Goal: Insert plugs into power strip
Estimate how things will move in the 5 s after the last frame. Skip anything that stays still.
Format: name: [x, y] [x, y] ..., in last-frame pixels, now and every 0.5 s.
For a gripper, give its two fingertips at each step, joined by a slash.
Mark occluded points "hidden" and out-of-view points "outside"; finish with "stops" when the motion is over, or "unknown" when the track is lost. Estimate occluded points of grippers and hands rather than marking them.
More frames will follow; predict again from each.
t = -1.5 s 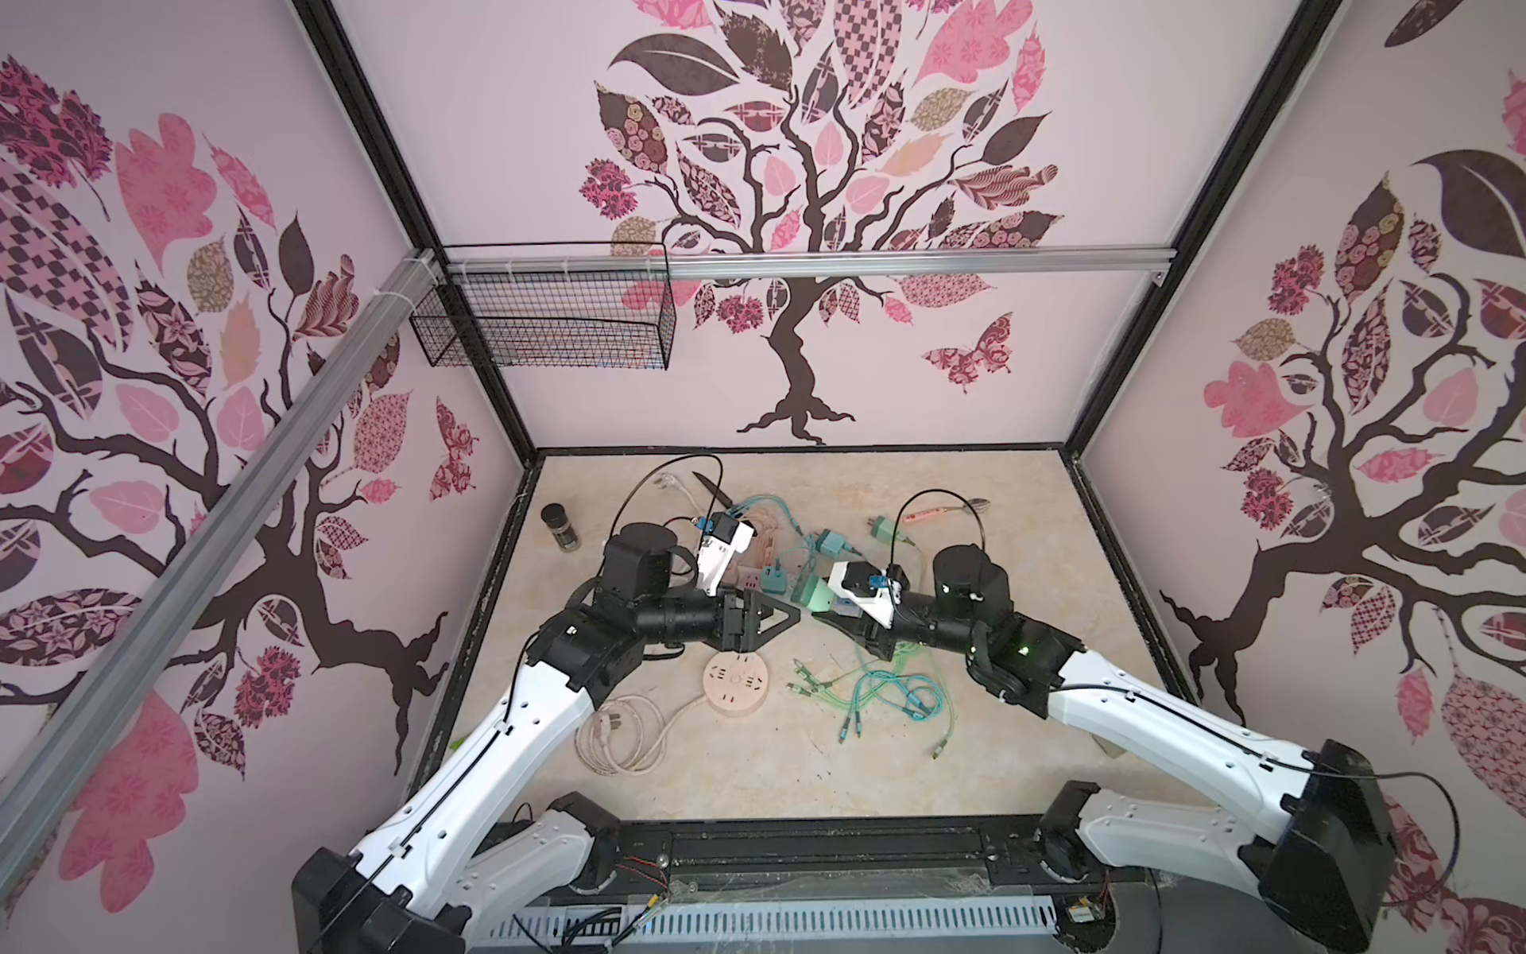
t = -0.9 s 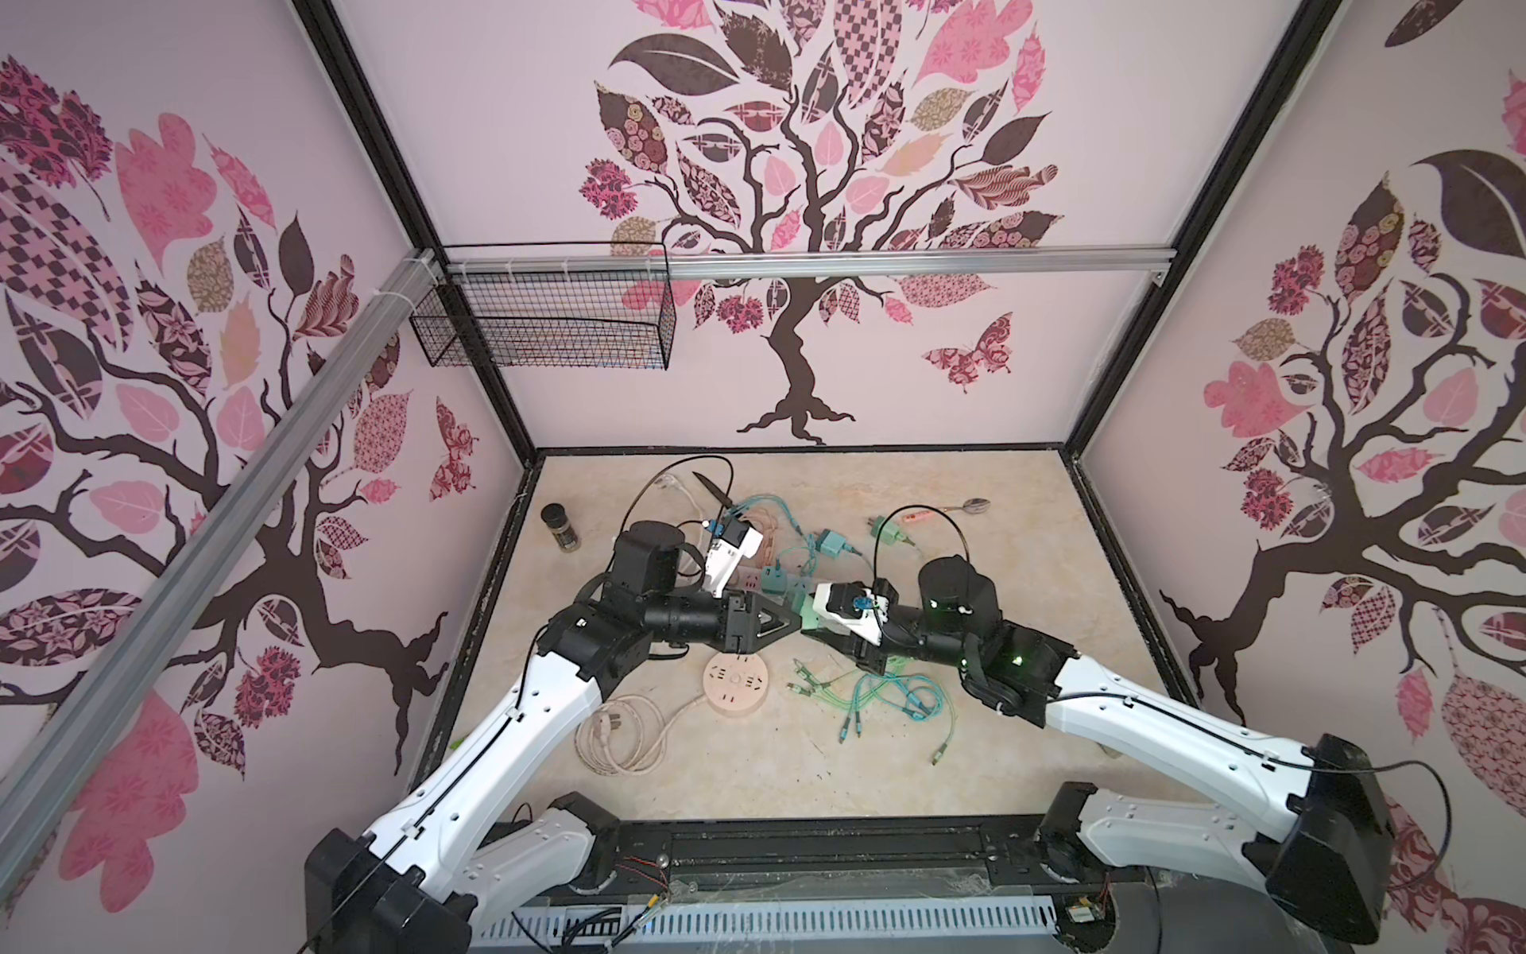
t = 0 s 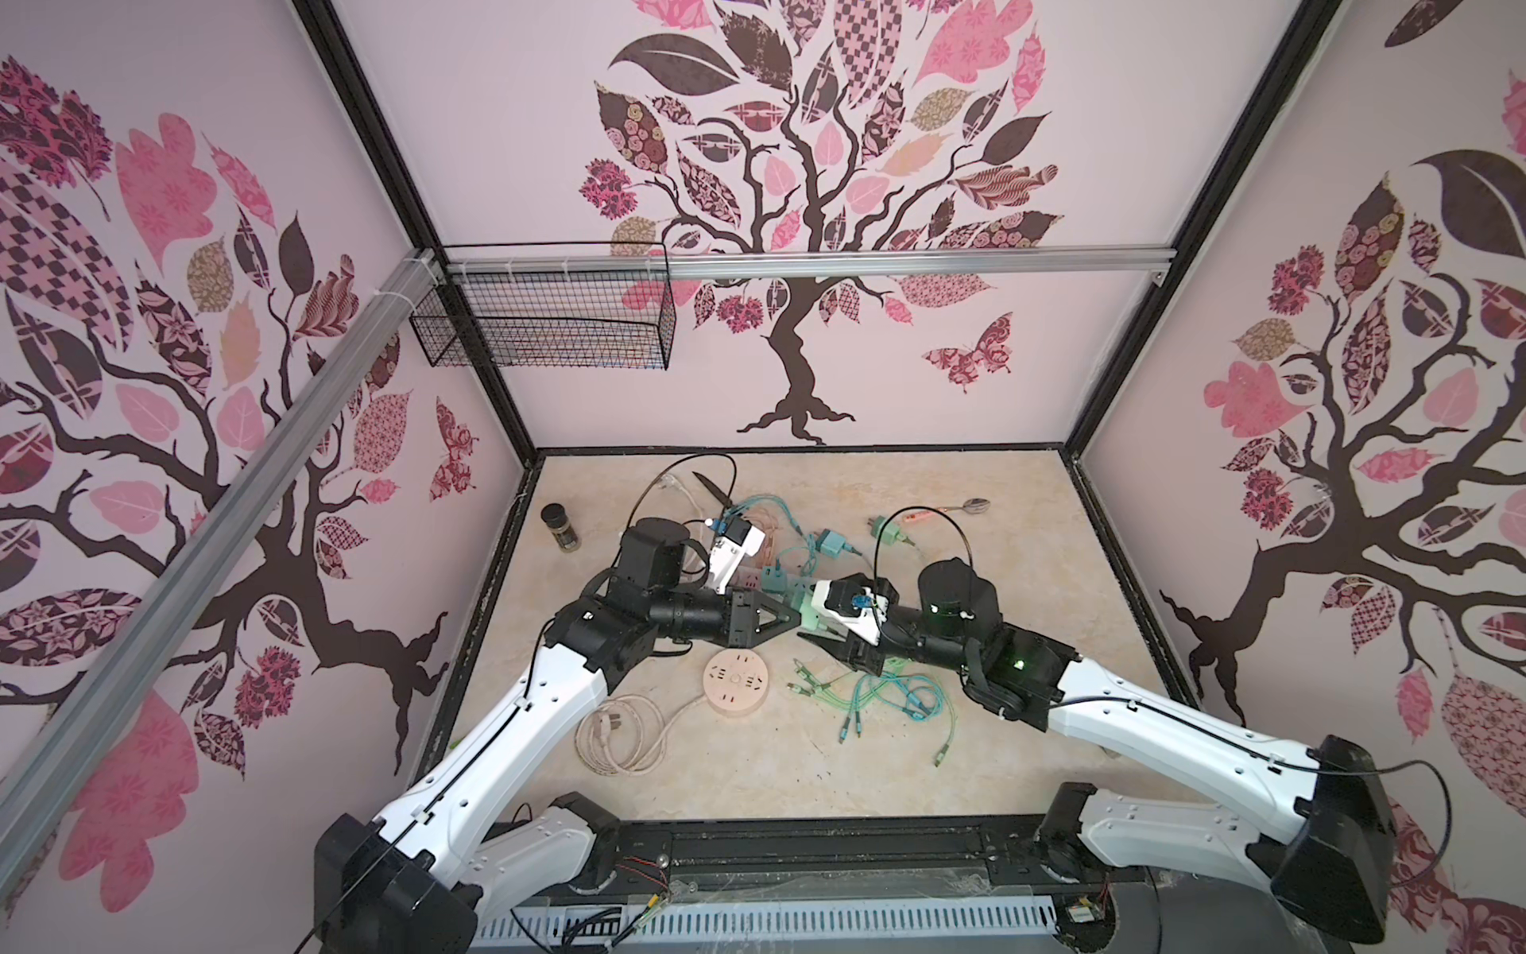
light green charger plug: [811, 613] [803, 585] [795, 557] [795, 545] [804, 545] [813, 546] [813, 546] [813, 547] [813, 549] stops
robot's left gripper: [788, 618]/[797, 620] [783, 587]/[793, 590] [777, 565]/[786, 569] [779, 555]/[786, 561] [800, 561]/[806, 570] [800, 555]/[805, 564] [800, 557]/[806, 566] [801, 558]/[806, 567] [803, 561]/[807, 571] [801, 565]/[806, 575] [796, 578]/[802, 587]
robot's right gripper: [799, 634]/[812, 590] [845, 591]/[867, 558] [846, 624]/[846, 606] [842, 604]/[834, 588] [839, 583]/[829, 566] [836, 572]/[826, 556] [829, 569]/[820, 554] [823, 558]/[816, 543] [817, 560]/[812, 547] [816, 560]/[812, 550] [813, 574]/[812, 561]

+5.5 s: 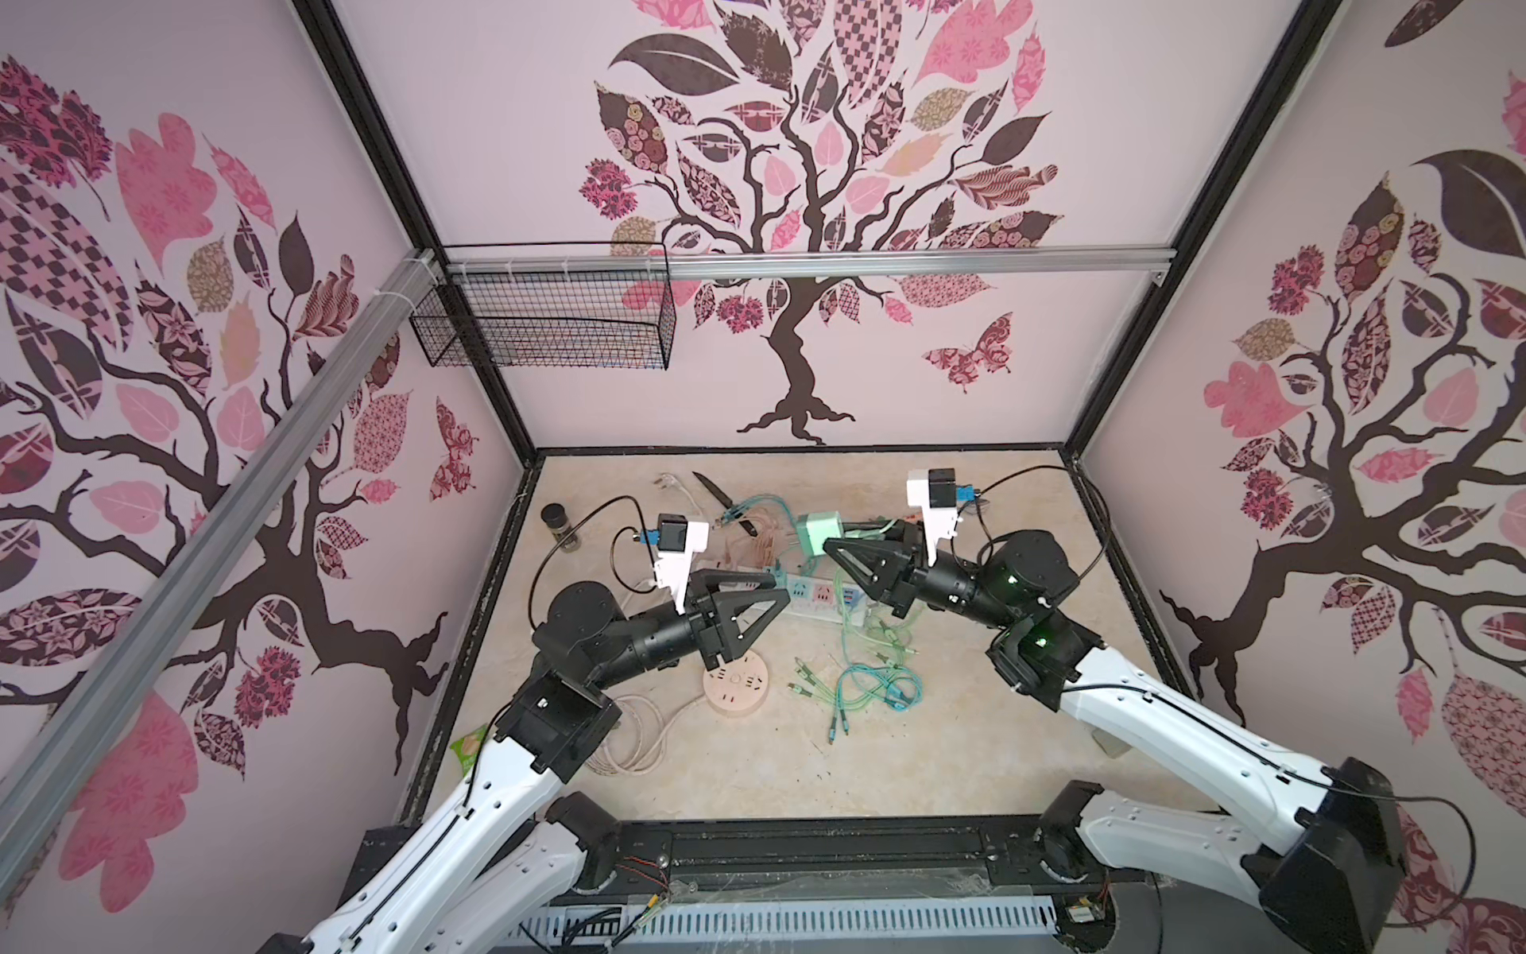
light green charger plug: [820, 534] [825, 508] [832, 498] [831, 507] [830, 529] [829, 554] [827, 569] [827, 576] stops
robot's left gripper: [774, 580]/[788, 597] [734, 592]/[758, 598] [694, 610]/[726, 607] [680, 614]/[714, 609] [649, 592]/[677, 577] [664, 603]/[691, 589] [677, 596]/[699, 586] stops
robot's right gripper: [824, 544]/[828, 532] [829, 518]/[838, 502] [838, 503]/[848, 489] [828, 513]/[837, 499] [827, 539]/[835, 525] [832, 563]/[838, 549] [832, 580]/[838, 566] [832, 587]/[837, 573] stops

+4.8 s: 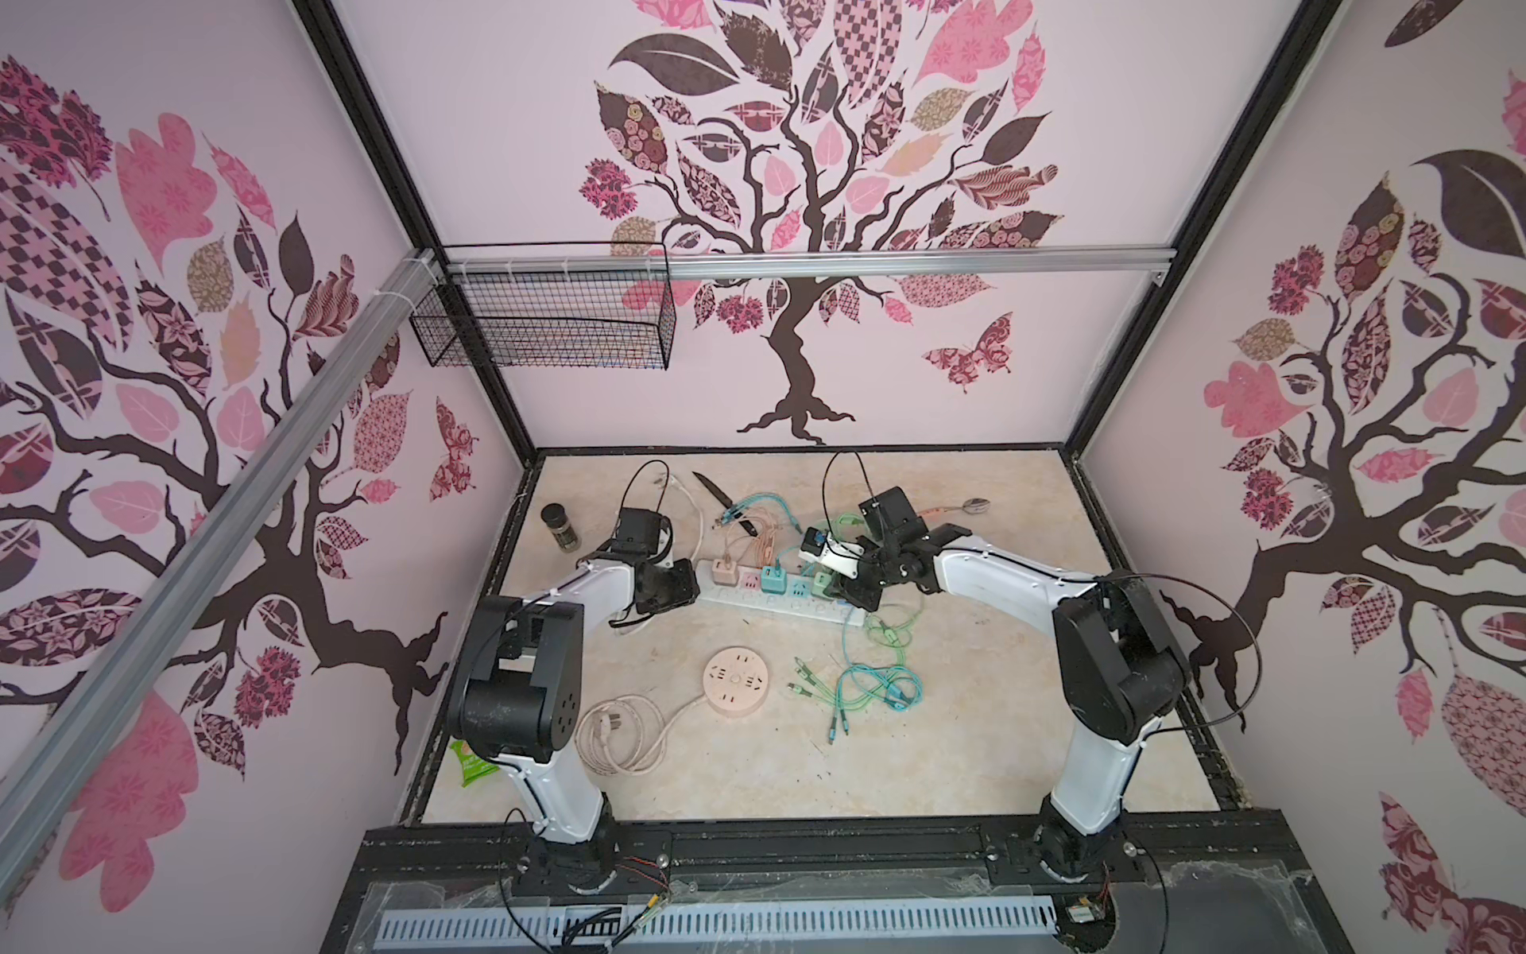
robot's left gripper: [684, 592]/[696, 589] [684, 593]/[696, 589] [684, 592]/[695, 589] [684, 592]/[695, 589] [684, 592]/[695, 588] [684, 592]/[695, 588] [683, 590]/[694, 586] [678, 580]/[692, 575] [662, 571]/[685, 564] [651, 580]/[681, 573] [650, 586]/[683, 578]
robot's right gripper: [826, 594]/[830, 580] [826, 593]/[830, 579] [826, 591]/[829, 577] [826, 594]/[829, 580] [826, 594]/[829, 580] [826, 596]/[829, 582] [826, 596]/[829, 582] [826, 595]/[830, 581] [830, 590]/[837, 571] [843, 587]/[854, 561] [874, 565]/[892, 543]

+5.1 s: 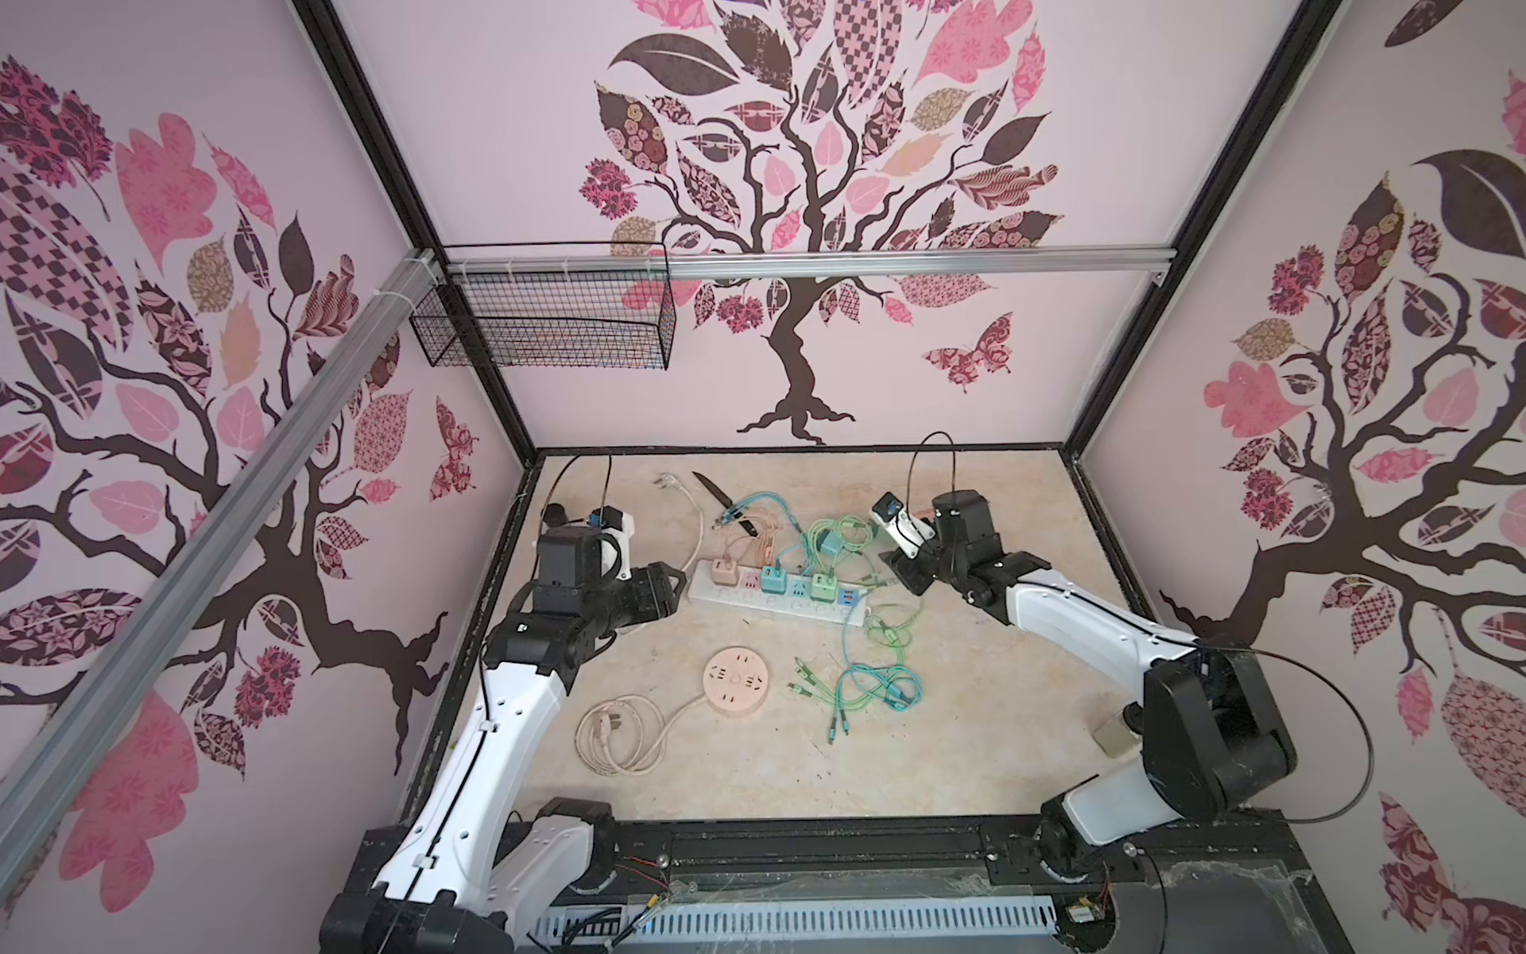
mint green charger plug: [880, 529] [880, 529] [880, 529] [880, 529] [880, 530] [883, 539] [888, 563] [899, 562] stops
robot's right gripper: [882, 556]/[901, 536] [892, 533]/[911, 517] [884, 527]/[901, 513] [882, 531]/[898, 518] [879, 536]/[892, 526] [886, 550]/[896, 546] [894, 570]/[906, 570] [910, 569]/[931, 566] [902, 564]/[926, 544] [901, 575]/[922, 554] [900, 576]/[916, 561]

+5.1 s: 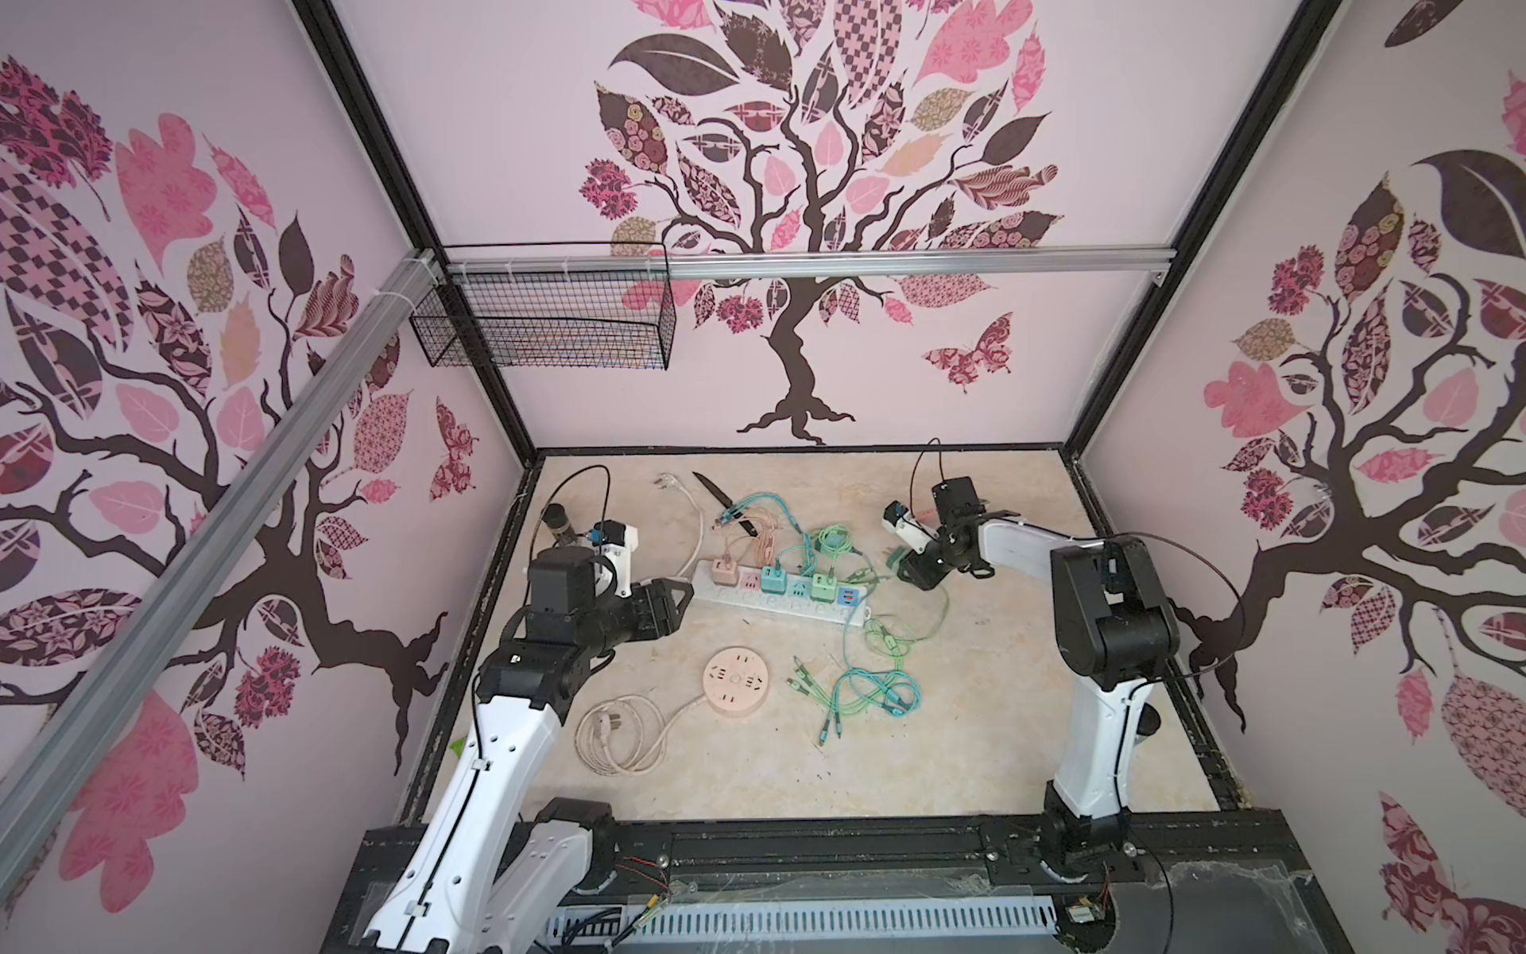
mint green charger plug: [901, 560] [898, 552] [883, 558] [843, 591] [810, 613] [797, 614] [793, 613] [792, 613] [793, 613] [791, 597] [786, 572]
robot's left gripper: [657, 594]/[691, 590] [675, 595]/[706, 591] [727, 600]/[752, 603] [750, 615]/[766, 615] [768, 634]/[786, 635] [771, 633]/[789, 633] [773, 623]/[788, 624] [774, 622]/[785, 623] [774, 621]/[783, 621] [771, 596]/[780, 596] [767, 573]/[774, 576]
robot's right gripper: [901, 576]/[915, 562] [909, 565]/[927, 553] [882, 578]/[899, 560] [832, 618]/[844, 591] [806, 632]/[815, 601] [799, 634]/[808, 603] [787, 641]/[796, 610] [786, 642]/[794, 610] [786, 641]/[797, 603] [822, 633]/[847, 591] [824, 643]/[828, 616]

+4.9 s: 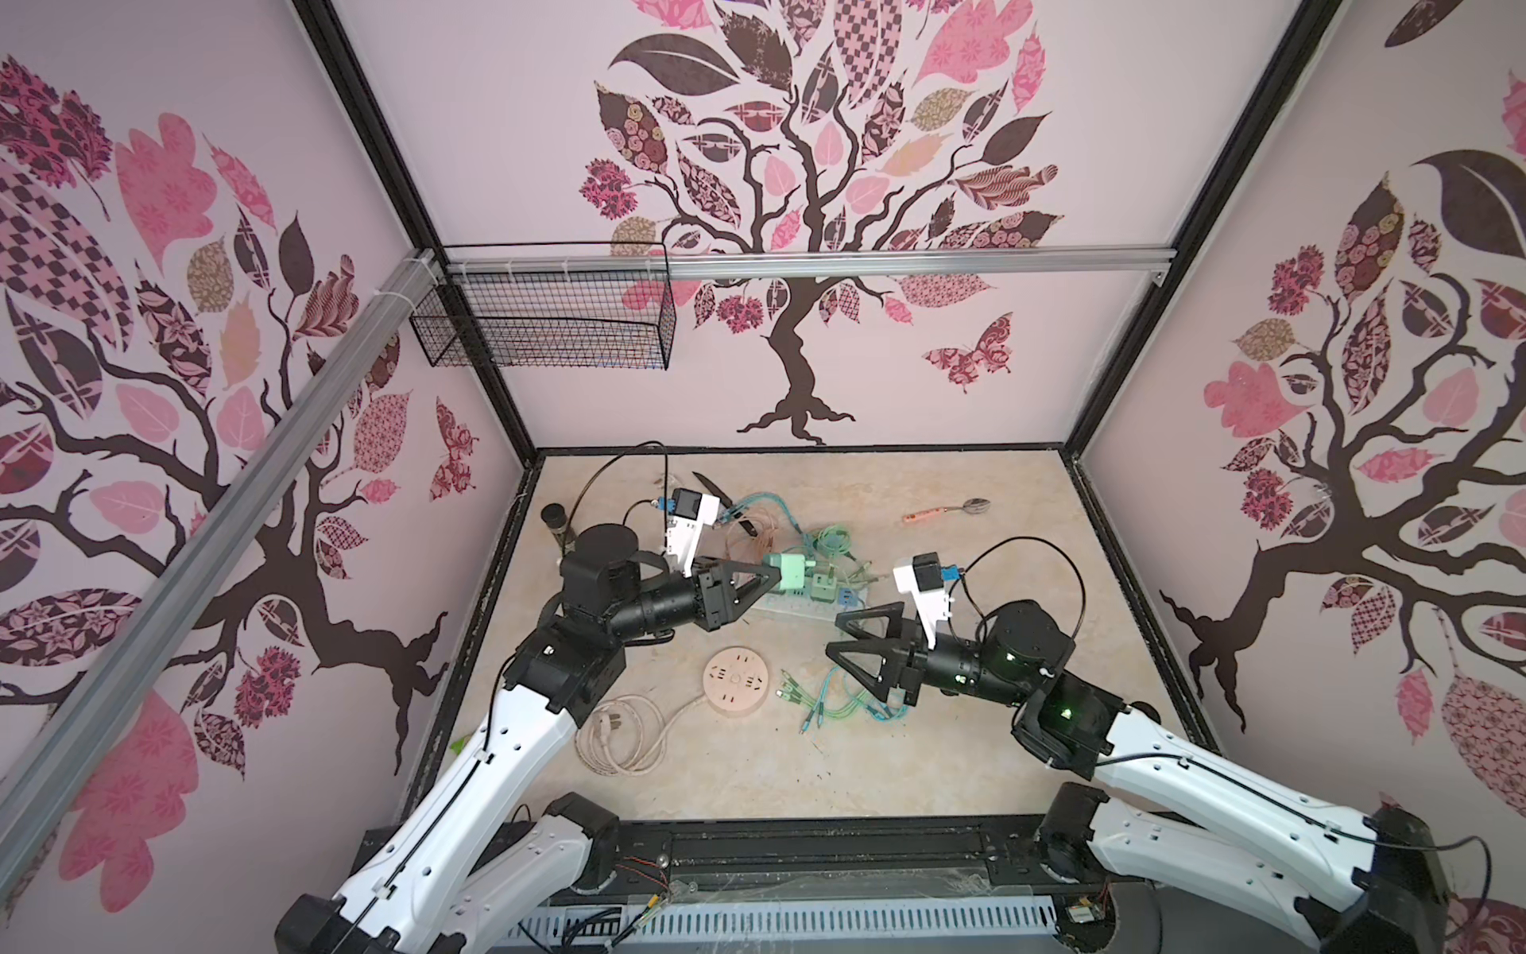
mint green charger plug: [787, 572] [785, 570] [782, 568] [785, 571] [787, 572] [794, 561] [817, 516] [828, 538] [814, 609] [782, 642] [763, 644]
robot's left gripper: [769, 573]/[777, 575] [765, 572]/[771, 576] [765, 570]/[770, 575] [769, 572]/[773, 578] [771, 573]/[774, 580] [768, 586]/[776, 596] [744, 606]/[761, 618] [692, 642]/[723, 635] [680, 676]/[710, 665] [687, 680]/[707, 671] [690, 686]/[707, 678]
robot's right gripper: [827, 648]/[836, 621] [814, 630]/[810, 606] [799, 599]/[795, 578] [791, 590]/[788, 574] [791, 584]/[788, 573] [796, 580]/[797, 571] [824, 525]/[831, 512] [833, 548]/[842, 533] [827, 611]/[835, 596] [786, 656]/[793, 640] [764, 653]/[769, 637]

